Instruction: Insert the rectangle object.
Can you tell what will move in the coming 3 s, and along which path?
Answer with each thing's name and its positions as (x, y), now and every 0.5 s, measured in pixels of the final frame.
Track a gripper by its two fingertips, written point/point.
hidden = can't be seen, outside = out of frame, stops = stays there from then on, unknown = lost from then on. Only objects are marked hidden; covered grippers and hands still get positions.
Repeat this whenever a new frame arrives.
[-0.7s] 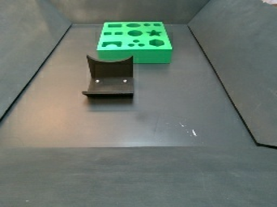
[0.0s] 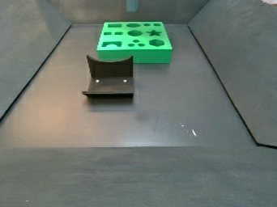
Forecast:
blue rectangular peg: (132, 5) (122, 9) (120, 12) (119, 12) (118, 13) (116, 13) (113, 13)
robot gripper: outside (127, 3)/(117, 1) (122, 9)/(112, 6) (120, 10)/(115, 6) (116, 10)/(118, 6) (113, 10)/(117, 6) (109, 10)/(116, 6)

